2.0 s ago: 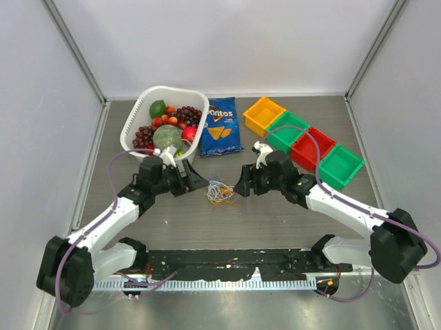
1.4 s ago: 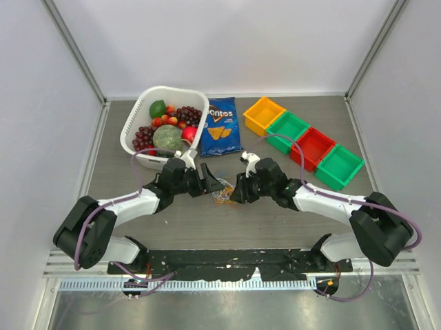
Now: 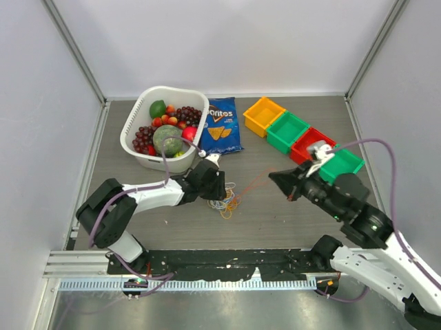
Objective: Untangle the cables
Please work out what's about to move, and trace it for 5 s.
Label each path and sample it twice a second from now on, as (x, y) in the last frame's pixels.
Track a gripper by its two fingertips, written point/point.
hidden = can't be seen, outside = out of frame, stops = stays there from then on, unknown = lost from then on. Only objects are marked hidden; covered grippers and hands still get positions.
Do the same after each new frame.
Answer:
orange cable: (247, 190) (322, 161) (307, 172) (298, 179) (304, 169) (335, 160) (311, 160) (298, 127) hidden (339, 152) (341, 168)
blue cable: (222, 197) (227, 192) (234, 199) (238, 202) hidden hidden hidden (214, 197) (214, 197) hidden hidden
blue cable: (219, 199) (213, 195) (210, 196) (207, 197) (207, 197) hidden hidden (207, 197) stops
white cable: (220, 197) (213, 193) (210, 194) stops
robot's left gripper: (216, 193)/(225, 194) (202, 187)/(208, 188) (191, 181)/(209, 183) (245, 193)/(260, 206) (261, 191)/(271, 198) (234, 193)/(241, 197) (232, 184)/(245, 191) (228, 184)/(243, 197) (222, 186)/(237, 200) stops
robot's right gripper: (271, 173)/(271, 173) (338, 160)/(338, 160) (343, 158)/(343, 158) (322, 161)/(322, 161) (326, 150)/(326, 150) (391, 140)/(391, 140) (311, 124)/(311, 124) (367, 103)/(367, 103) (379, 91)/(379, 91) (385, 92)/(385, 92) (370, 112)/(370, 112)

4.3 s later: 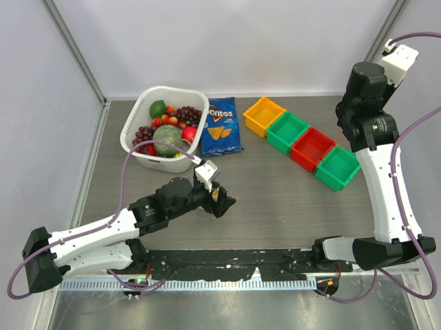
orange cable: (338, 144) (342, 169) (339, 167) (338, 167) (338, 169) (338, 169) hidden hidden hidden hidden (339, 171)
robot's left gripper: (220, 185)/(235, 199) (219, 184)/(235, 199) (219, 184)/(234, 198) (219, 184)/(234, 199) (219, 184)/(235, 199) (219, 184)/(235, 198) (205, 176)/(224, 185) (206, 185)/(224, 190) (207, 181)/(225, 187) stops
robot's right gripper: (385, 90)/(385, 90) (380, 102)/(380, 102) (353, 139)/(353, 139) (356, 158)/(356, 158) (349, 171)/(349, 171) (342, 159)/(356, 172) (277, 148)/(295, 151) (309, 151)/(318, 155) (314, 154)/(319, 156) (334, 154)/(334, 154) (333, 158)/(342, 165)

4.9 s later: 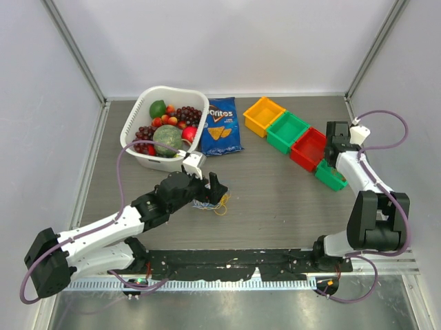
blue cable: (212, 195) (212, 195) (212, 195) (212, 195) (212, 195) (212, 195) (212, 195) (212, 195) (212, 195) (213, 194) (233, 180)
robot's left gripper: (208, 180)/(226, 187) (199, 182)/(219, 187) (184, 187)/(204, 185) (200, 184)/(216, 186) (210, 171)/(212, 158) (199, 160)/(189, 143) (203, 155)/(191, 140) (178, 156)/(187, 149) (190, 191)/(211, 186) (195, 193)/(216, 190) (196, 189)/(216, 186)
robot's right gripper: (335, 160)/(341, 164) (320, 147)/(336, 155) (237, 179)/(248, 178) (221, 185)/(233, 183) (212, 191)/(221, 182) (185, 197)/(192, 185) (179, 209)/(184, 200) (207, 193)/(218, 186) (232, 186)/(242, 186) (226, 185)/(228, 185) (243, 171)/(243, 171)

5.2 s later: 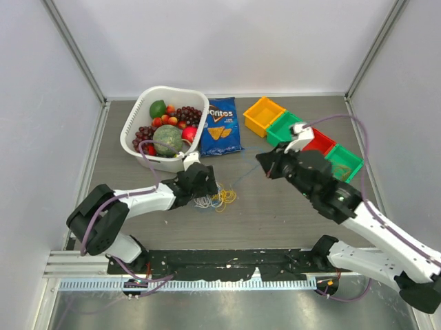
blue cable: (240, 175) (298, 154) (309, 148) (305, 150) (301, 151) (305, 150) (307, 150) (307, 150) hidden (307, 150) (307, 150)
blue cable: (205, 202) (207, 202) (204, 203) (200, 204) stops
yellow cable: (224, 197) (224, 183) (221, 185) (218, 187) (214, 189) stops
white cable: (209, 197) (221, 195) (218, 198) (214, 201) (210, 203) stops
robot's left gripper: (195, 190)/(214, 186) (193, 190)/(211, 187) (181, 197)/(201, 194) (178, 185)/(200, 181) (188, 177)/(209, 178) (197, 173)/(217, 177) (196, 172)/(216, 176) (193, 177)/(213, 180) (184, 189)/(205, 188) (187, 197)/(203, 194) (189, 196)/(205, 193)
robot's right gripper: (259, 155)/(259, 155) (332, 126)/(332, 126) (368, 113)/(368, 113) (336, 123)/(336, 123) (330, 100)/(330, 100) (340, 97)/(340, 97) (321, 142)/(321, 142) (309, 146)/(321, 152) (282, 145)/(298, 148) (215, 198)/(221, 195) (221, 200)/(227, 197)

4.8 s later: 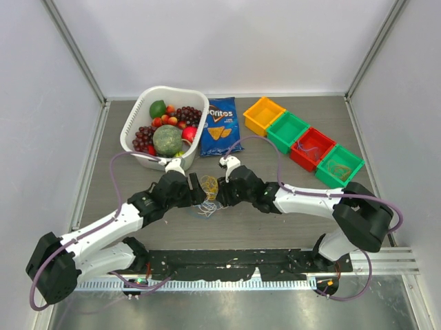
blue cable: (199, 207) (199, 207) (202, 208) (205, 209) (203, 209) (202, 204) (202, 201) (202, 204) (190, 208) (186, 212) (196, 213)
yellow cable: (210, 188) (215, 187) (224, 186) (238, 183) (263, 181) (252, 185) (236, 188) (231, 189) (230, 189) (235, 193) (242, 201)
white cable: (210, 205) (211, 206) (213, 206) (214, 211) (209, 208) (211, 201) (212, 196) (209, 197) (199, 199) (198, 196) (206, 196)
robot's left gripper: (189, 196)/(205, 194) (196, 195)/(211, 193) (215, 192)/(226, 189) (212, 199)/(223, 197) (200, 200)/(216, 197) (216, 168)/(230, 173) (219, 168)/(235, 169) (223, 173)/(237, 173) (204, 171)/(218, 176) (205, 178)/(219, 177) (216, 179)/(216, 179)
robot's right gripper: (218, 198)/(223, 195) (225, 198)/(225, 198) (231, 188)/(231, 188) (249, 161)/(249, 161) (277, 134)/(277, 134) (247, 160)/(247, 160) (232, 162)/(232, 162) (228, 161)/(228, 161) (231, 160)/(231, 160) (238, 172)/(238, 172) (222, 193)/(237, 186)

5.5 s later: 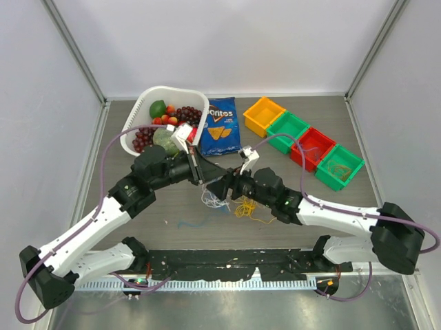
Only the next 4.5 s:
blue cable: (205, 214) (220, 187) (224, 175) (221, 198) (218, 197) (217, 197) (217, 198) (217, 199) (218, 200) (223, 206)
yellow cable: (249, 208) (255, 211) (258, 212) stops
white cable: (214, 197) (214, 179) (213, 178) (212, 198) (212, 197) (213, 197) (213, 197) (213, 197) (212, 196) (206, 186)
robot's left gripper: (226, 171)/(226, 171) (217, 146)/(217, 146) (208, 132)/(208, 132) (228, 152)/(228, 152) (228, 152)/(228, 152) (228, 153)/(228, 153) (229, 153)/(229, 153) (229, 153)/(229, 153) (227, 154)/(228, 154) (206, 138)/(206, 138)
robot's right gripper: (209, 185)/(220, 180) (237, 195)/(245, 195) (232, 197)/(247, 193) (218, 156)/(227, 147) (227, 165)/(236, 157) (222, 172)/(229, 163) (220, 169)/(226, 158) (217, 183)/(223, 174) (218, 182)/(219, 181) (249, 198)/(249, 198)

